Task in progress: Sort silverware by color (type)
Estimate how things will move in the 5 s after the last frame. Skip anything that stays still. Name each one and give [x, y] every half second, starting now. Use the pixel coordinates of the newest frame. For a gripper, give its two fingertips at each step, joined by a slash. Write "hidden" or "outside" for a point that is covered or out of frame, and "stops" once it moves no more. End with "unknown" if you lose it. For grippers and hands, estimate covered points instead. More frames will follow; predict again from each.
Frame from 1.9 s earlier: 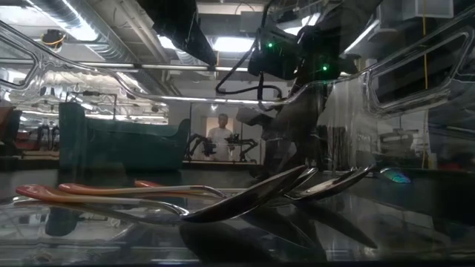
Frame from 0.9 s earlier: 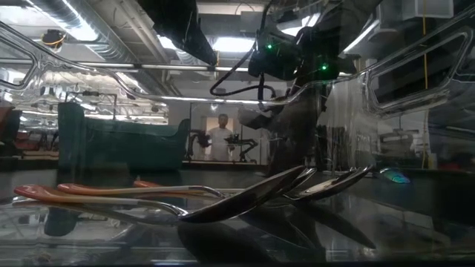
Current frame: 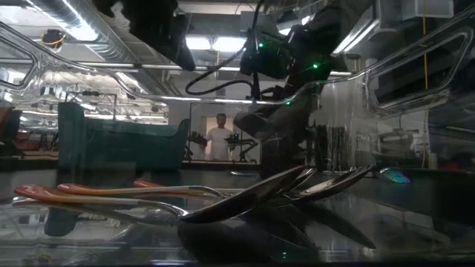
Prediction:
metal spoon: [260, 174] [243, 154] [202, 111] [178, 65] [174, 57] [172, 52] [171, 52] [169, 53] [166, 55] [157, 52] [111, 39]
robot's left gripper: [192, 69]/[188, 68] [166, 71]/[162, 68] [137, 44]/[136, 38] [143, 20]/[148, 14] [160, 27]/[166, 22] [160, 30]/[166, 25] [164, 40]/[170, 35] [166, 44]/[172, 39] [170, 41]/[170, 40] [169, 42]/[169, 41] [138, 30]/[138, 30]
robot's right gripper: [263, 178]/[263, 178] [237, 158]/[237, 158] [183, 106]/[183, 106] [173, 58]/[174, 58] [170, 46]/[170, 46] [169, 45]/[169, 45] [168, 44]/[168, 44] [168, 44]/[168, 44] [168, 44]/[168, 44] [167, 42]/[171, 48] [180, 40]/[182, 50]

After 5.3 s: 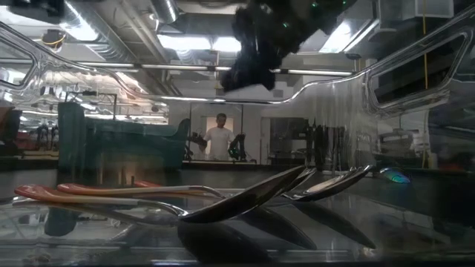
robot's left gripper: [59, 7]/[59, 6] outside outside outside outside outside [69, 20]/[70, 9] [138, 41]/[140, 35] [172, 48]/[175, 44] [174, 52]/[177, 48] [174, 52]/[177, 48]
robot's right gripper: [221, 83]/[224, 89] [245, 109]/[248, 110] [246, 109]/[249, 111] [245, 109]/[249, 111] [247, 111]/[250, 112] [274, 114]/[276, 114] [309, 79]/[310, 80] [332, 66]/[334, 66] [333, 111]/[335, 112] [340, 148]/[342, 149] [343, 162]/[345, 163]

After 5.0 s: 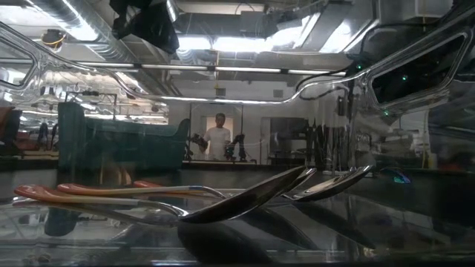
robot's left gripper: [174, 52]/[177, 48] [174, 52]/[177, 48] [174, 52]/[177, 48] [174, 52]/[177, 48] [174, 52]/[177, 48] [174, 52]/[177, 48] [174, 52]/[177, 48] [177, 50]/[180, 47] [211, 23]/[215, 20] outside outside
robot's right gripper: [343, 162]/[345, 163] [340, 161]/[342, 162] [345, 178]/[347, 178] [345, 178]/[346, 178] [343, 177]/[343, 177] [343, 177]/[343, 177] [325, 165]/[325, 165] [301, 136]/[301, 136] [282, 77]/[282, 77] [273, 23]/[273, 23] outside

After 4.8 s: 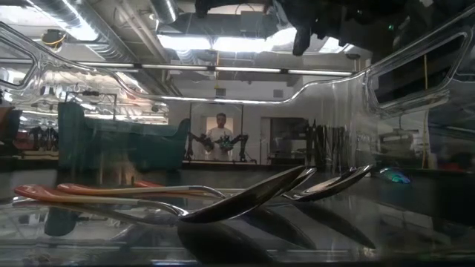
robot's left gripper: outside outside outside outside outside outside outside outside outside [222, 4]/[222, 3] [165, 70]/[166, 69]
robot's right gripper: outside outside outside outside outside outside outside outside outside [297, 5]/[286, 20] [286, 40]/[281, 53]

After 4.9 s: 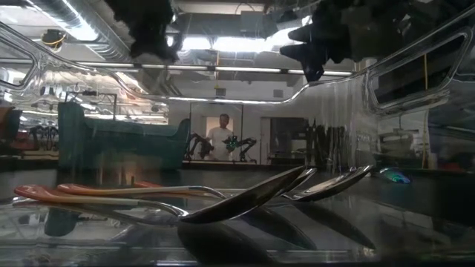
robot's left gripper: [176, 59]/[177, 58] [139, 104]/[140, 104] [135, 139]/[135, 139] [134, 152]/[135, 152] [137, 152]/[138, 153] [142, 153]/[144, 153] [132, 151]/[134, 152] [132, 117]/[134, 116] [153, 60]/[154, 54] [179, 35]/[179, 28] [180, 35]/[179, 28]
robot's right gripper: [288, 37]/[281, 51] [285, 42]/[280, 55] [285, 42]/[280, 55] [285, 42]/[280, 55] [285, 42]/[280, 55] [285, 42]/[280, 55] [282, 47]/[278, 59] [280, 46]/[279, 58] [308, 96]/[314, 104] [339, 139]/[349, 142] [347, 156]/[358, 157]

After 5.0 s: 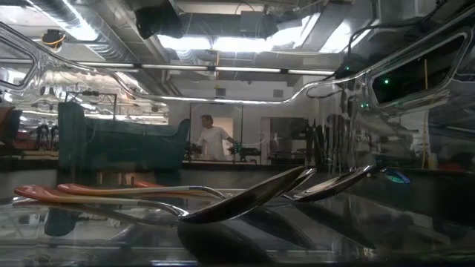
robot's left gripper: [180, 35]/[179, 28] [181, 37]/[180, 31] [181, 37]/[180, 31] [181, 37]/[180, 31] [181, 37]/[180, 31] [181, 37]/[180, 31] [179, 29]/[178, 24] outside outside [99, 4]/outside [106, 30]/[98, 24]
robot's right gripper: [347, 156]/[358, 157] [353, 173]/[364, 173] [353, 175]/[362, 175] [356, 175]/[358, 175] [351, 174]/[352, 174] [335, 172]/[335, 172] [287, 136]/[287, 136] [245, 62]/[245, 62] outside outside outside

